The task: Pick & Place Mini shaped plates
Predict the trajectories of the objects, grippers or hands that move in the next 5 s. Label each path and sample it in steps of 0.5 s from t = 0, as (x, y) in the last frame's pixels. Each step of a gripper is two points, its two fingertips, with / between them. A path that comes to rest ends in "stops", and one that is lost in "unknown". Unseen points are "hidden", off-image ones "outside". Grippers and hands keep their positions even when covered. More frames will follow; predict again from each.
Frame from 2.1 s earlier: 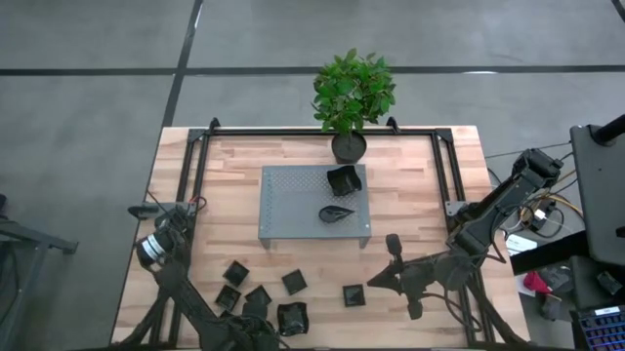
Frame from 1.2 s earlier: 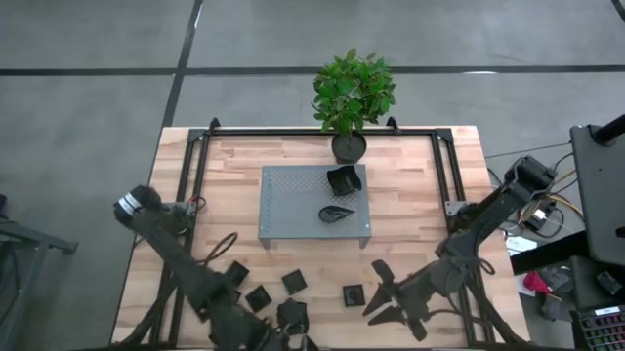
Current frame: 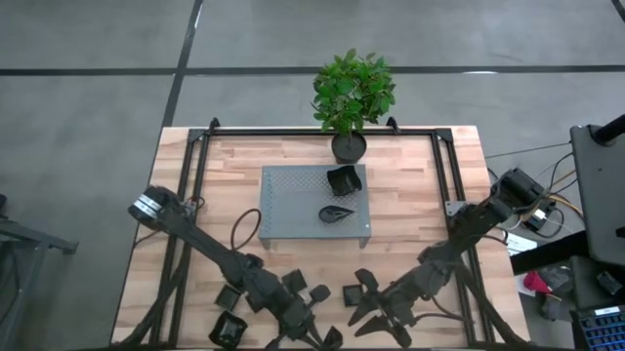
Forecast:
black teardrop dish: (332, 339) (335, 339) (337, 339) (341, 337) (344, 335) (347, 333) (347, 332) (348, 331) (346, 321) (350, 278) hidden
robot's left gripper: outside outside outside (336, 347)/(336, 347) (338, 344)/(338, 344) (340, 340)/(340, 340) (344, 330)/(344, 330) (352, 314)/(347, 324) (342, 312)/(335, 324) (316, 305)/(311, 317) (321, 296)/(316, 308)
robot's right gripper: (355, 335)/(350, 326) (354, 338)/(348, 330) (352, 337)/(347, 329) (354, 338)/(348, 331) (356, 341)/(351, 335) (355, 338)/(354, 338) (354, 337)/(354, 337) (353, 337)/(353, 337) (349, 330)/(348, 329) (349, 285)/(349, 284) (347, 244)/(347, 244)

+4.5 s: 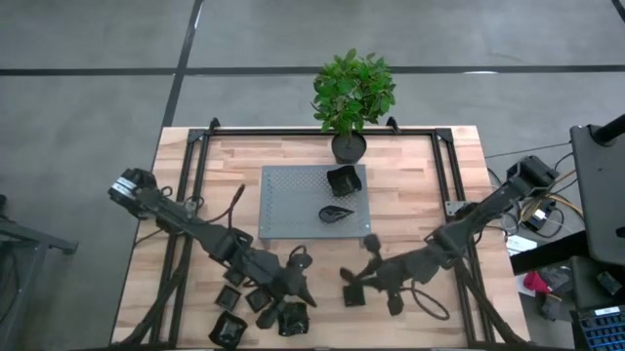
black teardrop dish: (350, 278) hidden hidden hidden (333, 205) stops
robot's left gripper: (316, 305)/(311, 317) (321, 296)/(316, 308) (314, 295)/(308, 307) (293, 308)/(285, 320) (285, 307)/(277, 319) stops
robot's right gripper: (349, 285)/(349, 284) (347, 244)/(347, 244) (344, 228)/(344, 228) (330, 224)/(330, 224) (333, 211)/(333, 211) (337, 213)/(337, 213) (339, 215)/(338, 214) (340, 220)/(339, 212) (344, 219)/(342, 212) (350, 213)/(348, 208) (347, 211)/(346, 207)

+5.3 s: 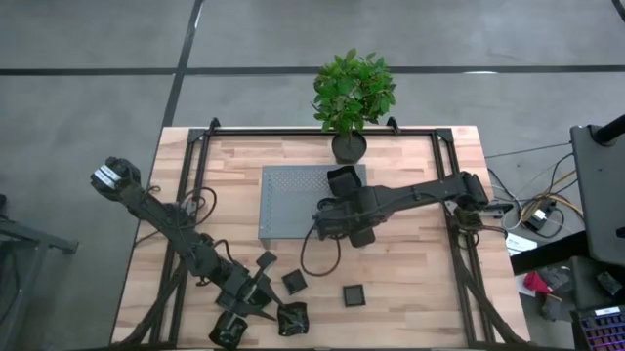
robot's right gripper: (345, 210)/(343, 206) (347, 208)/(345, 204) (344, 206)/(344, 206) (344, 207)/(343, 202) (344, 207)/(343, 203) (343, 205)/(343, 205) (350, 205)/(350, 205) (346, 217)/(346, 217) (338, 218)/(338, 218) stops

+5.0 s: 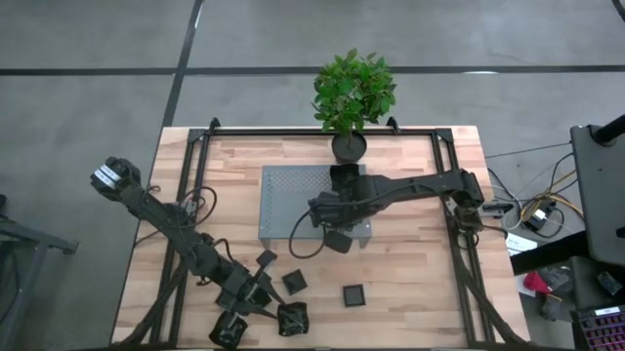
robot's left gripper: (286, 305)/(279, 318) (286, 305)/(279, 318) (287, 306)/(280, 318) (291, 298)/(285, 311) (293, 293)/(288, 305) (293, 292)/(288, 305) (298, 288)/(294, 300) stops
robot's right gripper: (339, 220)/(339, 219) (339, 224)/(341, 218) (343, 237)/(344, 231) (354, 264)/(354, 259) (362, 279)/(362, 278) (373, 299)/(373, 299) (366, 305)/(366, 304) (366, 297)/(368, 290) (360, 298)/(363, 292) (358, 297)/(360, 291) (354, 298)/(356, 294)

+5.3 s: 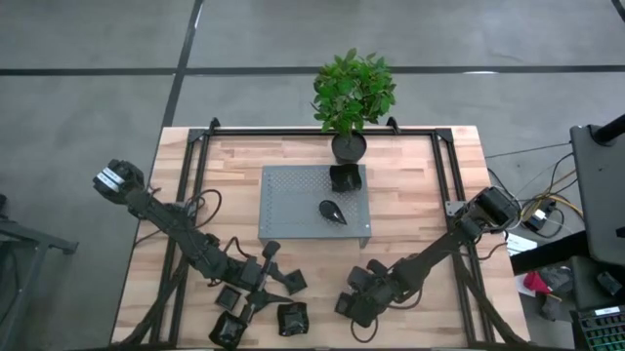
small black square plate: (347, 305) (342, 303) (338, 300) (335, 297) (333, 294) (331, 292) (331, 292) (331, 292) (331, 292) (332, 289) (333, 285)
robot's left gripper: (298, 288)/(294, 300) (299, 288)/(295, 300) (300, 288)/(297, 300) (303, 290)/(299, 302) (318, 284)/(316, 294) (323, 301)/(320, 311) (328, 299)/(325, 309) (328, 294)/(326, 303) (326, 296)/(324, 301) (327, 296)/(327, 297) (329, 292)/(329, 292)
robot's right gripper: (352, 297)/(352, 297) (348, 295)/(348, 295) (341, 292)/(341, 292) (335, 288)/(335, 288) (335, 288)/(335, 288) (342, 290)/(342, 290) (351, 288)/(351, 287) (351, 288)/(351, 288) (351, 288)/(351, 288) (351, 288)/(351, 288) (355, 282)/(355, 282)

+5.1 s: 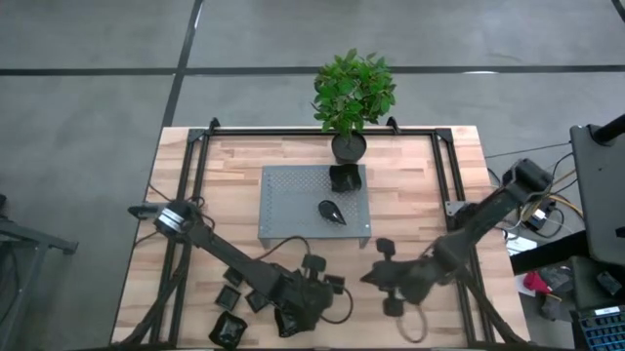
small black square plate: (333, 285) (335, 278) (325, 261) (312, 229) (298, 197) (293, 182) (290, 180) (291, 185) (293, 191) stops
robot's left gripper: (329, 291)/(329, 291) (330, 284)/(330, 284) (322, 268)/(322, 268) (306, 245)/(306, 245) (298, 204)/(298, 204) (291, 185)/(291, 185) (290, 185)/(290, 185) (291, 191)/(291, 192) (293, 199)/(294, 201) (296, 213)/(299, 223) (301, 257)/(303, 267)
robot's right gripper: (359, 281)/(359, 281) (387, 264)/(387, 264) (400, 246)/(400, 246) (401, 228)/(401, 228) (406, 225)/(406, 225) stops

